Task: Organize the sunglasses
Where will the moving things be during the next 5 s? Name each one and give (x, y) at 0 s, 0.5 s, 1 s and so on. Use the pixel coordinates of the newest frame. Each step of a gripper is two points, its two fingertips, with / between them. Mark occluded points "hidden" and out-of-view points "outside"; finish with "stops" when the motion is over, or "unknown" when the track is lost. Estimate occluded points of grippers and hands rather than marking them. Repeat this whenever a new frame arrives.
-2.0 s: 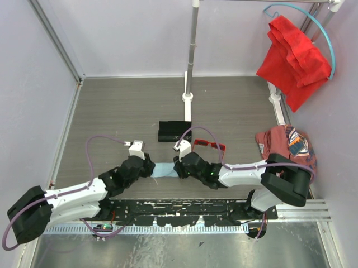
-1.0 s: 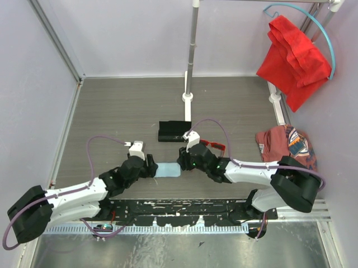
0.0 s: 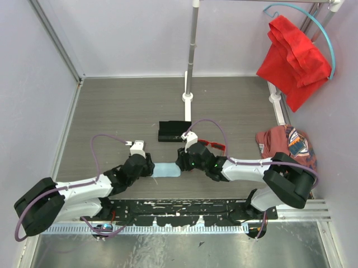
robot's left gripper: (146, 163)/(154, 164) (150, 162)/(153, 162) (151, 162)/(152, 162) (149, 161)/(154, 161) (146, 160)/(158, 160) (152, 158)/(159, 159) (152, 158)/(157, 159) (149, 160)/(156, 161) (151, 161)/(154, 161) stops

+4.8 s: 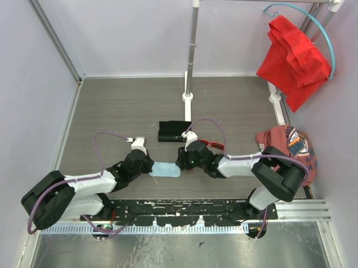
light blue cleaning cloth: (165, 170) (165, 170) (165, 169) (167, 165) (170, 159) (172, 151) (175, 144) (176, 139) (175, 135) stops
robot's left gripper: (153, 161)/(153, 161) (153, 161)/(153, 161) (153, 161)/(153, 161) (154, 158)/(154, 158) (158, 152)/(158, 152) (159, 144)/(159, 144) (162, 138)/(162, 138) (163, 132)/(163, 132) (162, 128)/(162, 128) stops
robot's right gripper: (176, 163)/(181, 161) (176, 163)/(179, 161) (177, 162)/(177, 162) (178, 158)/(178, 158) (180, 150)/(180, 150) (184, 144)/(184, 144) (186, 136)/(186, 136) (187, 133)/(187, 133) (186, 128)/(186, 128) stops

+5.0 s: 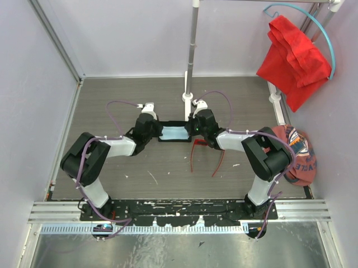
robot's left gripper: (162, 126)/(162, 126) (162, 126)/(162, 126) (162, 127)/(162, 127) (163, 125)/(163, 125) (160, 125)/(166, 125) (151, 118)/(167, 117) (148, 133)/(164, 132) (150, 146)/(167, 146) stops
robot's right gripper: (186, 127)/(186, 127) (186, 126)/(186, 126) (186, 126)/(186, 126) (185, 126)/(185, 126) (184, 126)/(186, 126) (186, 119)/(194, 118) (203, 132)/(214, 132) (210, 139)/(221, 139) (208, 140)/(220, 138) (207, 142)/(219, 139) (207, 145)/(218, 142)

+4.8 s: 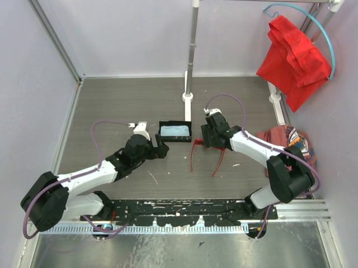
red sunglasses: (208, 154) (205, 153) (203, 153) (201, 153) (200, 152) (199, 150) (200, 149) (200, 147) (200, 146) (203, 146) (206, 146)
robot's left gripper: (152, 147)/(168, 147) (151, 148)/(167, 147) (150, 148)/(166, 148) (150, 148)/(166, 148) (150, 148)/(166, 148) (150, 149)/(166, 148) (150, 148)/(166, 148) (151, 147)/(167, 147) (156, 135)/(174, 136) (165, 137)/(183, 140) (180, 140)/(198, 144)
robot's right gripper: (208, 143)/(219, 140) (207, 147)/(215, 145) (209, 148)/(214, 147) (207, 148)/(212, 147) (208, 147)/(210, 147) (209, 147)/(210, 147) (210, 148)/(211, 148) (209, 145)/(211, 145) stops

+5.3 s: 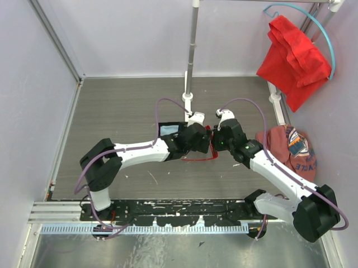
robot's left gripper: (189, 138)/(207, 143) (173, 138)/(191, 143) (169, 151)/(187, 159) (172, 148)/(190, 156) (180, 136)/(199, 144) (187, 134)/(205, 142) (181, 135)/(199, 141) (154, 133)/(173, 135) (150, 123)/(165, 122) (158, 133)/(172, 132) (161, 130)/(176, 132)

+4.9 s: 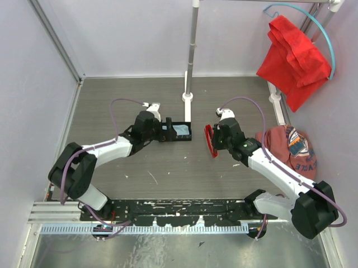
light blue cleaning cloth: (175, 131) (175, 131) (175, 131) (175, 132) (177, 136) (179, 140) (182, 143) (185, 145) stops
black glasses case: (175, 132) (175, 132) (175, 132) (175, 133) (177, 137) (179, 140) (183, 143) (186, 145) stops
red sunglasses: (211, 141) (211, 141) (211, 141) (212, 141) (213, 140) (214, 140) (216, 140) (222, 139) (225, 138) (220, 141) (215, 143)
robot's left gripper: (161, 131)/(176, 132) (162, 130)/(178, 133) (161, 134)/(177, 137) (162, 136)/(178, 140) (165, 143)/(182, 147) (171, 149)/(188, 154) (180, 151)/(197, 157) (186, 152)/(203, 157) (190, 151)/(207, 155) (182, 139)/(200, 143) (159, 141)/(178, 144)
robot's right gripper: (212, 141)/(214, 141) (213, 141)/(214, 141) (213, 141)/(214, 141) (213, 141)/(215, 141) (214, 141)/(216, 140) (216, 140)/(217, 140) (218, 140)/(219, 140) (224, 138)/(225, 138) (227, 138)/(228, 138) (226, 139)/(227, 139) (217, 143)/(218, 143)

